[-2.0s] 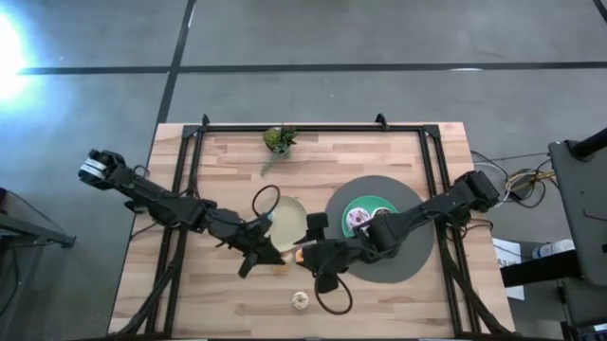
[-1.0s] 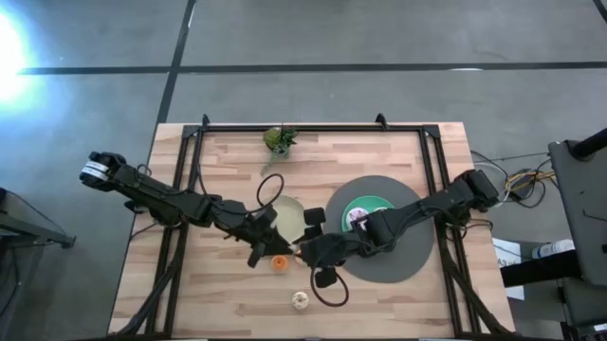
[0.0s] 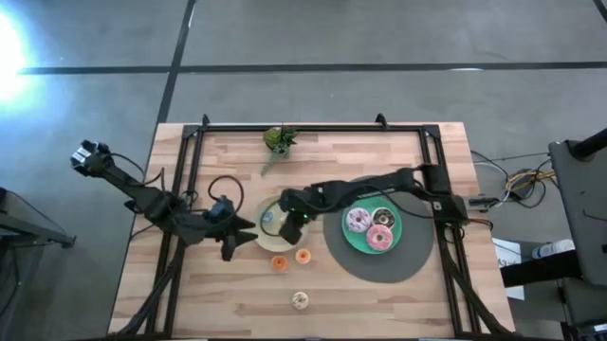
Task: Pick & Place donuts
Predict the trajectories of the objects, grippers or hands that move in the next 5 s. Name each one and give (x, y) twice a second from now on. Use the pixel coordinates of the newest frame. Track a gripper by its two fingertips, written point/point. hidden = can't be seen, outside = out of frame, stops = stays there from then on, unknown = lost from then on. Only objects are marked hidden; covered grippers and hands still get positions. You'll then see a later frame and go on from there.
robot's right gripper: (287, 224)/(288, 223) (282, 214)/(282, 213) (284, 202)/(288, 195) (298, 234)/(297, 223) (306, 291)/(305, 280) (302, 302)/(300, 292) (299, 302)/(298, 291) (298, 302)/(297, 291) (300, 301)/(299, 291) (302, 289)/(302, 287) (294, 224)/(294, 224)

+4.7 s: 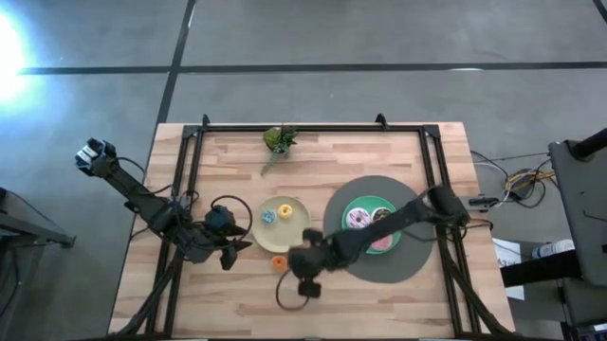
robot's left gripper: (248, 233)/(252, 243) (249, 232)/(252, 242) (249, 230)/(253, 239) (263, 230)/(265, 235) (278, 226)/(279, 227) (288, 231)/(288, 231) (288, 227)/(288, 227) (268, 217)/(268, 217) (261, 230)/(261, 230) stops
robot's right gripper: (296, 266)/(297, 266) (295, 218)/(295, 217) (295, 222)/(298, 213) (293, 226)/(296, 214) (291, 228)/(296, 217) (291, 227)/(295, 216) (298, 226)/(303, 215) (296, 224)/(300, 213) (305, 265)/(303, 251) (306, 271)/(305, 257) (303, 269)/(302, 258)

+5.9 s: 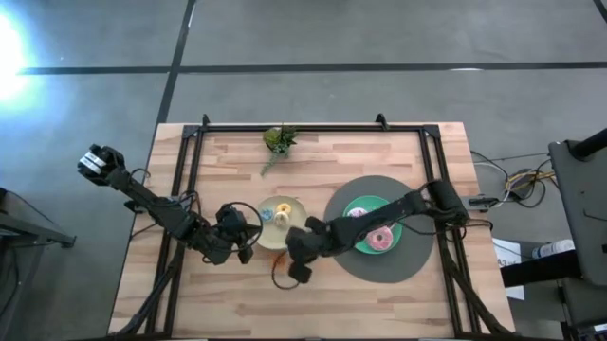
robot's left gripper: (261, 229)/(261, 229) (267, 232)/(267, 232) (255, 199)/(261, 206) (260, 187)/(270, 197) (266, 186)/(275, 196) (276, 180)/(285, 190) (271, 173)/(281, 182) (270, 174)/(278, 181) (268, 172)/(276, 179) (271, 174)/(279, 181) (275, 178)/(276, 179)
robot's right gripper: (294, 252)/(294, 252) (274, 221)/(274, 221) (283, 184)/(283, 184) (279, 178)/(279, 178) stops

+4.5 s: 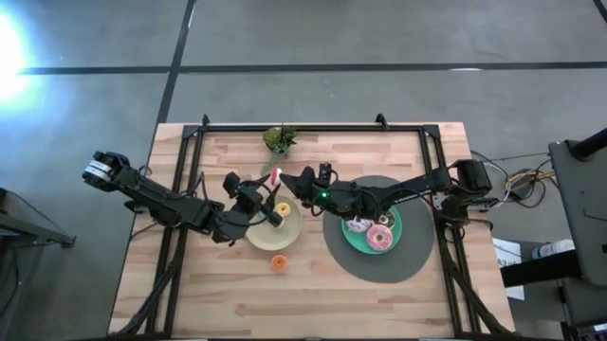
small red-frosted orange donut: (276, 176) (277, 176) (274, 178) (263, 211) (259, 224) (262, 225) (263, 229) stops
robot's left gripper: (271, 174)/(279, 181) (275, 178)/(276, 179) (272, 180)/(273, 180) (259, 214)/(259, 214) (255, 229)/(255, 229) (259, 224)/(259, 227) (260, 228)/(262, 236) (256, 244)/(257, 253) (250, 254)/(253, 262) (248, 249)/(250, 257) (244, 244)/(246, 252)
robot's right gripper: (280, 175)/(280, 175) (281, 175)/(281, 175) (279, 185)/(282, 186) (317, 184)/(324, 181) (319, 187)/(326, 184) (317, 188)/(325, 185) (317, 190)/(324, 187) (309, 232)/(313, 224) (297, 283)/(293, 272) (281, 271)/(279, 260) (280, 275)/(279, 267)

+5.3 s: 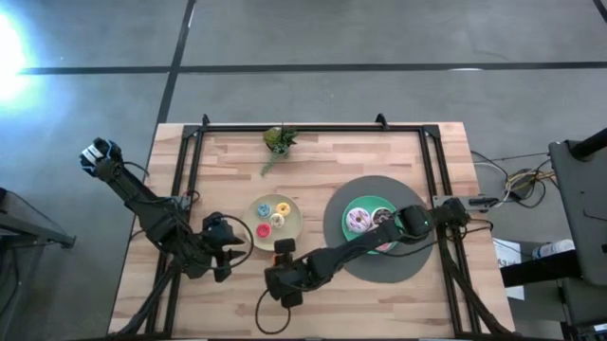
small pink-frosted orange donut: (279, 262) (279, 261) (279, 261) hidden hidden (270, 203) (269, 200) stops
robot's left gripper: (244, 244)/(246, 252) (244, 243)/(246, 252) (244, 243)/(246, 251) (244, 243)/(246, 251) (245, 239)/(247, 247) (242, 225)/(245, 234) (249, 204)/(254, 212) (258, 200)/(264, 207) stops
robot's right gripper: (275, 274)/(274, 266) (279, 270)/(279, 262) (281, 267)/(280, 259) (282, 270)/(283, 265) (265, 264)/(265, 264) (273, 213)/(273, 213) (272, 200)/(272, 200) (271, 196)/(271, 196) stops

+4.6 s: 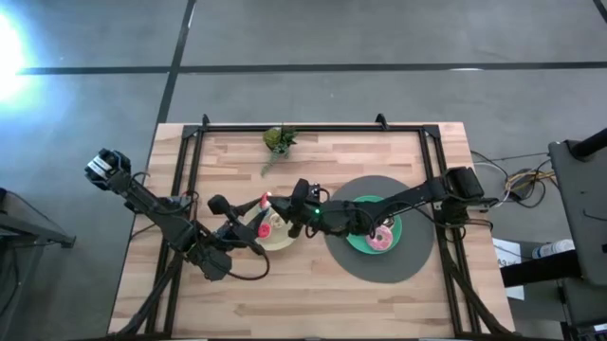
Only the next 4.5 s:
small pink-frosted orange donut: (265, 200) (265, 200) (266, 203) (266, 204) (271, 213) (279, 232) stops
robot's left gripper: (261, 199)/(267, 207) (261, 199)/(267, 206) (265, 203)/(266, 203) (265, 204)/(266, 204) (271, 214)/(271, 214) (279, 232)/(279, 232) (280, 230)/(282, 237) (269, 222)/(271, 229) (266, 234)/(268, 240) (281, 232)/(283, 237)
robot's right gripper: (268, 198)/(268, 198) (267, 198)/(267, 198) (268, 202)/(268, 203) (267, 207)/(271, 211) (302, 199)/(310, 199) (309, 195)/(318, 195) (310, 196)/(319, 195) (310, 198)/(319, 197) (307, 215)/(317, 212) (309, 212)/(319, 209)

